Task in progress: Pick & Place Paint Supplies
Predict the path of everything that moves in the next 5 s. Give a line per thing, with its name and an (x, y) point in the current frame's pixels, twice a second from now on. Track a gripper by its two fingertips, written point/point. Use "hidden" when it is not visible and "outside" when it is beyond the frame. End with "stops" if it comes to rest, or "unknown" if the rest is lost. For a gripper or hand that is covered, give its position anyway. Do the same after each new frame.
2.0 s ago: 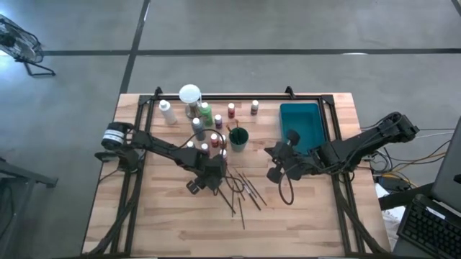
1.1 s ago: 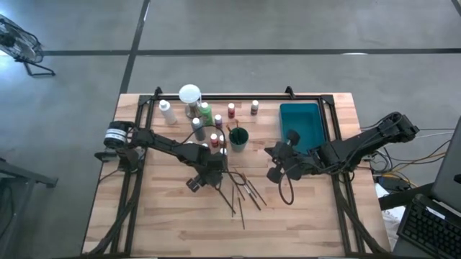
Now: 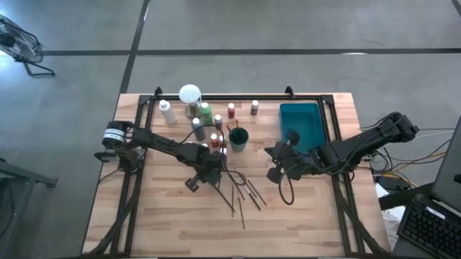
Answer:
brown-bristled paintbrush: (223, 196) (226, 183) (228, 170) (230, 160) (231, 154) (235, 157) (240, 160) (243, 161) (244, 159) (245, 156) (248, 141)
robot's left gripper: (209, 179)/(209, 179) (207, 176)/(207, 176) (201, 161)/(201, 161) (209, 135)/(208, 135) (216, 137)/(216, 137) (224, 142)/(224, 142) (229, 145)/(229, 145) (232, 146)/(232, 146) (235, 144)/(235, 144) (235, 144)/(234, 144) (223, 133)/(222, 138)
robot's right gripper: (265, 150)/(265, 150) (265, 150)/(265, 150) (260, 158)/(260, 158) (249, 162)/(250, 158) (244, 159)/(244, 150) (240, 153)/(240, 146) (237, 156)/(236, 150) (237, 157)/(236, 150) (236, 153)/(236, 151) (236, 150)/(236, 149) (243, 136)/(243, 135)

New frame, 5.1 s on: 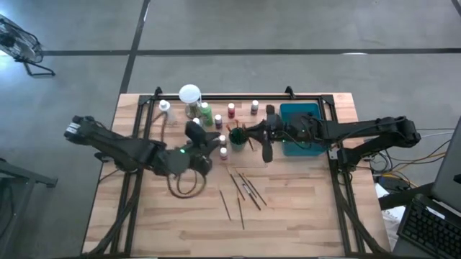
brown-bristled paintbrush: (249, 137) (249, 121) (238, 124) (235, 129) (236, 132) stops
robot's left gripper: (219, 132)/(219, 140) (210, 138)/(212, 148) (205, 139)/(208, 150) (205, 139)/(207, 150) (205, 139)/(207, 150) (205, 139)/(207, 150) (205, 139)/(207, 150) (208, 147)/(209, 157) (214, 169)/(211, 178) (212, 179)/(207, 185) (217, 179)/(211, 184)
robot's right gripper: (243, 131)/(243, 130) (247, 113)/(247, 112) (231, 117)/(231, 117) (229, 124)/(229, 124) (234, 129)/(234, 128) (234, 131)/(235, 129) (237, 131)/(238, 126) (253, 142)/(253, 138) (255, 150)/(255, 149) stops

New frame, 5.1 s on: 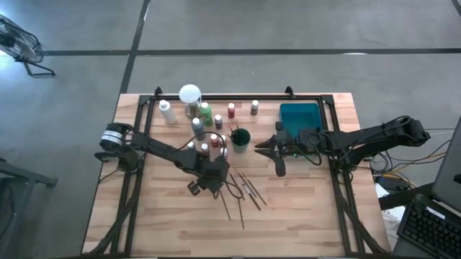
thin paintbrush: (225, 203) (225, 203) (225, 203) (225, 203) (227, 201) (230, 199) (232, 197) (232, 193) (233, 190) (234, 188) (237, 187)
thin paintbrush: (241, 212) (241, 212) (241, 212) (241, 212) (246, 210) (252, 208) stops
robot's left gripper: (217, 179)/(211, 185) (219, 182)/(213, 187) (221, 182)/(215, 186) (219, 183)/(214, 186) (218, 184)/(214, 187) (218, 184)/(218, 184) (218, 181)/(218, 181) (218, 180)/(218, 180) (219, 178)/(219, 178) (222, 174)/(222, 174) (224, 170)/(224, 170)
robot's right gripper: (255, 150)/(255, 147) (255, 150)/(255, 148) (255, 150)/(255, 147) (255, 149)/(255, 145) (255, 148)/(255, 147) (255, 149)/(255, 146) (255, 151)/(256, 147) (261, 167)/(261, 166) (250, 177)/(250, 175) (239, 186)/(239, 182) (236, 186)/(237, 181)

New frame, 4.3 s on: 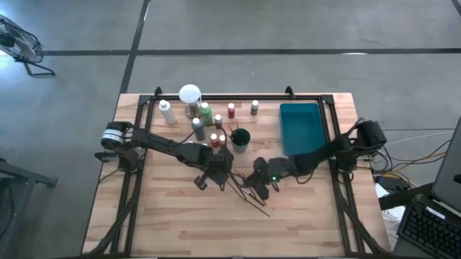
thin paintbrush: (233, 188) (236, 187) (238, 187) (241, 186) (243, 185) (252, 168) (251, 143) (242, 122) (239, 129) (237, 133) (233, 136)
robot's left gripper: (221, 175)/(221, 175) (222, 170)/(222, 170) (227, 169)/(227, 169) (229, 169)/(229, 169) (229, 167)/(228, 169) (219, 154)/(217, 162) (212, 143)/(213, 153) stops
robot's right gripper: (242, 184)/(243, 182) (236, 186)/(237, 182) (236, 184)/(237, 180) (236, 181)/(236, 181) (236, 180)/(236, 180) (247, 171)/(247, 171) (250, 129)/(250, 129) (239, 119)/(239, 119) (236, 126)/(236, 126) (234, 130)/(234, 130) (234, 132)/(234, 132)

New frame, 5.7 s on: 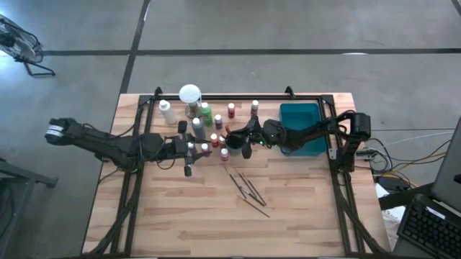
long dark paintbrush: (236, 183) (236, 183) (236, 183) (236, 183) (236, 183) (236, 183) (236, 183) (236, 183) (235, 186) (235, 194) (235, 194)
robot's left gripper: (211, 142)/(212, 151) (211, 151)/(211, 160) (219, 167)/(215, 174) (226, 167)/(221, 172) (226, 166)/(222, 173) (220, 165)/(219, 172) (208, 157)/(209, 165) (202, 151)/(203, 159) stops
robot's right gripper: (230, 134)/(231, 132) (246, 132)/(246, 129) (258, 146)/(259, 144) (257, 148)/(258, 146) (258, 150)/(259, 146) (251, 174)/(251, 173) (230, 178)/(232, 175) (226, 181)/(230, 175) (229, 185)/(231, 181) (228, 189)/(231, 184) (248, 174)/(253, 169)

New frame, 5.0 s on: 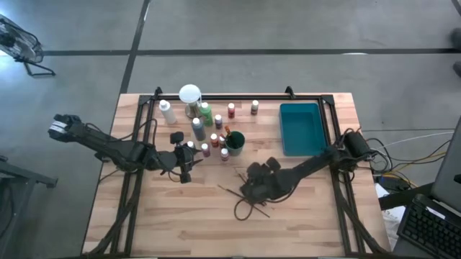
thin paintbrush: (255, 206) (255, 206) (255, 209) (255, 217) (258, 225) stops
long dark paintbrush: (235, 194) (235, 194) (237, 198) (239, 205) (233, 208) stops
thick paintbrush with white label: (249, 189) (249, 189) (249, 193) (247, 200) (244, 203) stops
slender dark paintbrush: (254, 189) (254, 189) (253, 192) (252, 196) (251, 197) (251, 197) (251, 197) (250, 197) (250, 195) (249, 189) (244, 158)
robot's right gripper: (248, 174)/(253, 169) (247, 178)/(250, 175) (237, 190)/(240, 187) (235, 192)/(237, 189) (235, 195)/(236, 189) (232, 198)/(233, 193) (232, 198)/(232, 193) (232, 195)/(232, 194) (231, 190)/(231, 190) (229, 185)/(229, 185) (230, 156)/(230, 156)

